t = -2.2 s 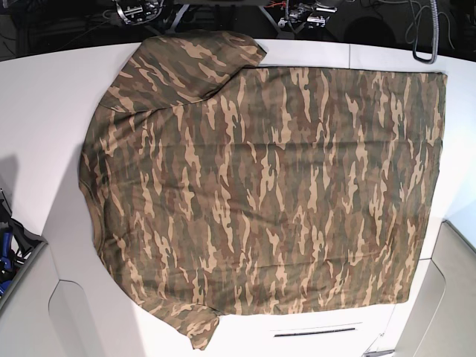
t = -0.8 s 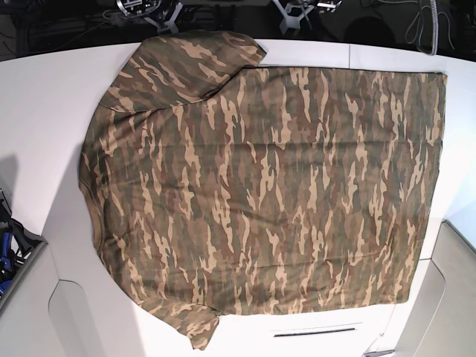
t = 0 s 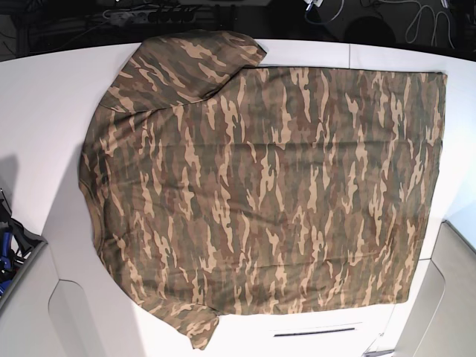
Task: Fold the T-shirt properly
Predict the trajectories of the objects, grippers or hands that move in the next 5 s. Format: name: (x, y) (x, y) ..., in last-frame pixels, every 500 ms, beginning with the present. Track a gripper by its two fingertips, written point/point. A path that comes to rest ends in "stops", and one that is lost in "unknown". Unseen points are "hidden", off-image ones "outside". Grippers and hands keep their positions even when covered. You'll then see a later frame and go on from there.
camouflage T-shirt: (257, 184) (257, 184) (257, 184) (257, 184) (257, 184) (257, 184) (257, 184) (257, 184) (256, 190) (256, 206) (255, 222)
robot's left gripper: outside outside (368, 17)/(356, 16) (423, 58)/(401, 57) (447, 90)/(424, 86) (466, 94)/(445, 95) (441, 93)/(419, 91) (441, 93)/(420, 91) (435, 98)/(434, 97) (456, 125)/(455, 125) (451, 175)/(450, 175)
robot's right gripper: outside outside (145, 36)/(141, 38) (122, 59)/(102, 64) (126, 59)/(107, 61) (137, 63)/(119, 64) (157, 59)/(139, 62) (164, 56)/(158, 57) (165, 57)/(165, 58) (145, 108)/(144, 108) (133, 176)/(132, 176)

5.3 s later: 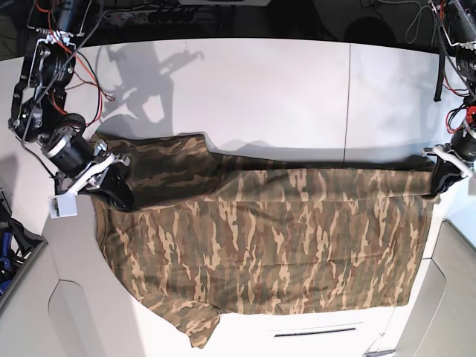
camouflage T-shirt: (254, 231) (254, 238) (254, 239) (253, 239) (253, 239) (252, 235) (249, 224) (243, 193) (236, 166) (232, 152) (232, 151)
robot's left gripper: (434, 195)/(432, 195) (428, 221)/(427, 221) (436, 224)/(420, 226) (441, 209)/(427, 214) (444, 195)/(425, 201) (418, 194)/(414, 196) (416, 186)/(414, 186) (414, 143)/(412, 142) (422, 112)/(420, 111) (434, 108)/(422, 105) outside/(462, 156)
robot's right gripper: (128, 206)/(127, 206) (127, 238)/(126, 237) (136, 236)/(119, 235) (94, 229)/(79, 223) (91, 184)/(77, 178) (123, 191)/(117, 188) (119, 171)/(118, 171) (96, 134)/(95, 134) (68, 108)/(67, 108) (62, 117)/(46, 117) (26, 190)/(11, 186)

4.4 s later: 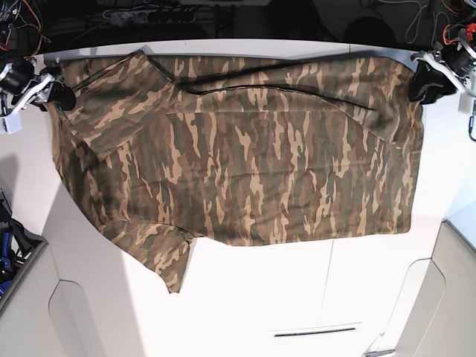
camouflage T-shirt: (232, 152) (232, 151) (232, 150) (232, 150) (232, 150) (231, 143) (230, 132) (229, 121) (229, 116) stops
robot's left gripper: (423, 105)/(411, 102) outside/(460, 143) (458, 202)/(441, 201) (428, 214)/(410, 218) (402, 216)/(385, 220) (394, 217)/(393, 217) (408, 214)/(407, 214) (404, 173)/(403, 172) (389, 144)/(388, 143) stops
robot's right gripper: (70, 108)/(55, 109) (24, 177)/(9, 174) (54, 229)/(41, 222) (82, 229)/(69, 222) (118, 229)/(105, 222) (121, 227)/(119, 226) (98, 230)/(97, 230) (77, 183)/(76, 183) (83, 155)/(68, 155) (108, 217)/(90, 216) (150, 203)/(134, 202)

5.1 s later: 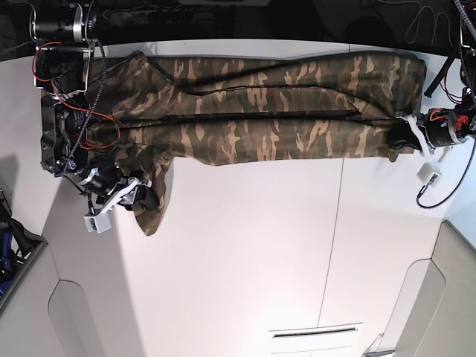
camouflage T-shirt: (229, 115) (229, 115) (231, 108) (230, 103) (229, 101) (229, 101) (228, 101) (216, 106) (204, 110) (196, 108) (200, 108)
robot's left gripper: (388, 144)/(387, 143) (388, 147)/(386, 147) (403, 154)/(402, 154) (399, 130)/(390, 124) (436, 136)/(418, 131) (413, 111)/(396, 108) (396, 111)/(395, 111) (417, 154)/(415, 153) (324, 139)/(322, 137) (264, 131)/(247, 115) (244, 134)/(227, 117)
robot's right gripper: (155, 201)/(141, 201) (147, 213)/(146, 213) (108, 170)/(107, 170) (97, 124)/(86, 126) (75, 149)/(67, 151) (112, 120)/(112, 120) (115, 124)/(115, 124) (108, 137)/(108, 137) (76, 140)/(76, 140) (59, 128)/(40, 124) (109, 119)/(94, 118)

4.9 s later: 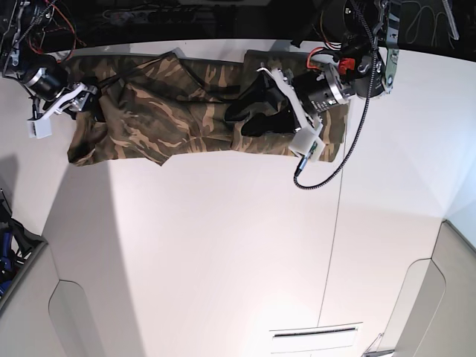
camouflage T-shirt: (202, 107) (192, 111) (191, 113) (191, 115) (190, 117) (190, 114) (190, 116) (214, 147) (242, 162) (249, 164) (249, 164)
robot's left gripper: (243, 133)/(227, 116) (297, 165)/(277, 149) (325, 135)/(306, 125) (311, 123)/(294, 114) (342, 147)/(326, 138) (231, 94)/(230, 93) (211, 84)/(211, 84) (255, 168)/(254, 167) (263, 205)/(262, 205) (309, 175)/(308, 175) (346, 37)/(346, 36)
robot's right gripper: (109, 118)/(90, 116) (79, 131)/(78, 131) (38, 175)/(37, 175) (183, 141)/(181, 142) (242, 123)/(221, 138) (164, 207)/(164, 207) (156, 179)/(156, 179) (147, 158)/(147, 158) (194, 128)/(194, 128) (169, 109)/(169, 109) (133, 24)/(133, 24)

